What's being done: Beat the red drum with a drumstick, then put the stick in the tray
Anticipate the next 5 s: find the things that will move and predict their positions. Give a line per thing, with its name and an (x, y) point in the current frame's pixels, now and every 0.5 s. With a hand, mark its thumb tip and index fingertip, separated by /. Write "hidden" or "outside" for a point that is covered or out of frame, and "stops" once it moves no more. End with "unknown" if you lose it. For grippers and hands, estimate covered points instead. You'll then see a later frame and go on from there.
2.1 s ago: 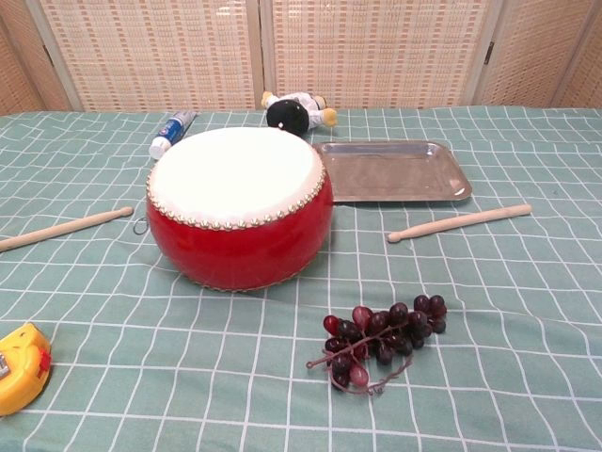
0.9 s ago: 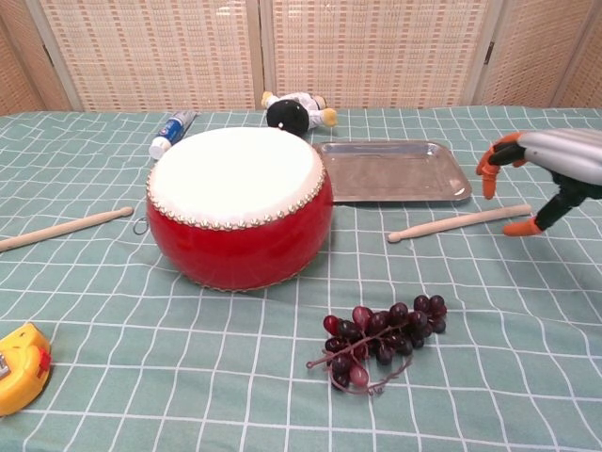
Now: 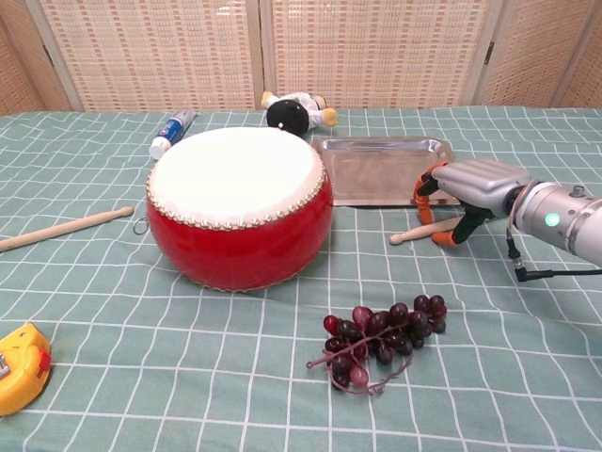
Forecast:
wooden drumstick: (461, 223) (460, 220) (456, 176) (460, 151) (466, 166) (476, 187) (485, 198) (466, 192) (448, 194) (441, 192) (447, 151)
right robot hand: (434, 237)/(428, 225) (436, 230)/(433, 218) (446, 169)/(442, 154) (466, 127)/(456, 121) (479, 137)/(465, 138) (473, 160)/(459, 151) (453, 189)/(433, 170) (417, 225)/(387, 210) (397, 245)/(403, 233) (390, 247)/(447, 238) (401, 213)/(462, 201)

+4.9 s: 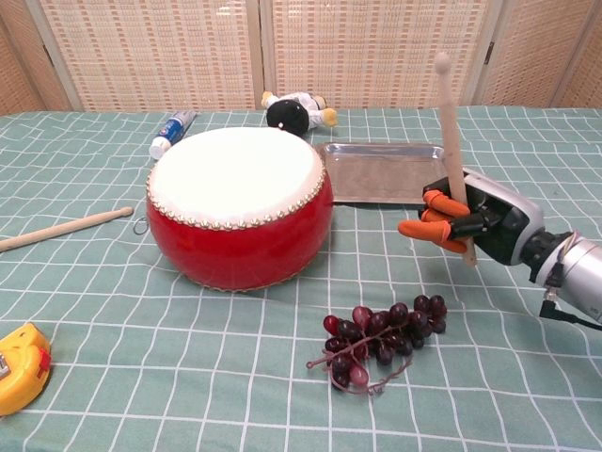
wooden drumstick: (454, 160) (420, 116) (343, 114) (318, 125) (322, 129) (323, 105) (324, 105) (334, 131) (330, 80) (335, 123) (331, 111)
right robot hand: (400, 227)/(466, 213) (404, 157)/(450, 155) (373, 140)/(400, 132) (352, 146)/(374, 139) (355, 147)/(377, 142) (356, 131)/(381, 124) (357, 130)/(383, 123) (366, 146)/(389, 141) (356, 115)/(385, 109) (366, 135)/(389, 131) (361, 132)/(386, 128)

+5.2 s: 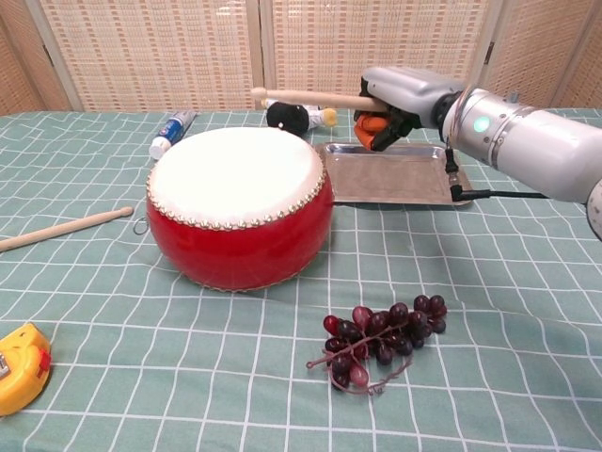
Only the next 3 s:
wooden drumstick: (328, 100) (336, 121) (387, 108) (406, 156) (403, 180) stops
right robot hand: (357, 129)/(384, 123) (367, 131)/(389, 127) (407, 138)/(431, 130) (417, 170)/(425, 154) (435, 169)/(433, 144) (479, 148)/(475, 115) outside

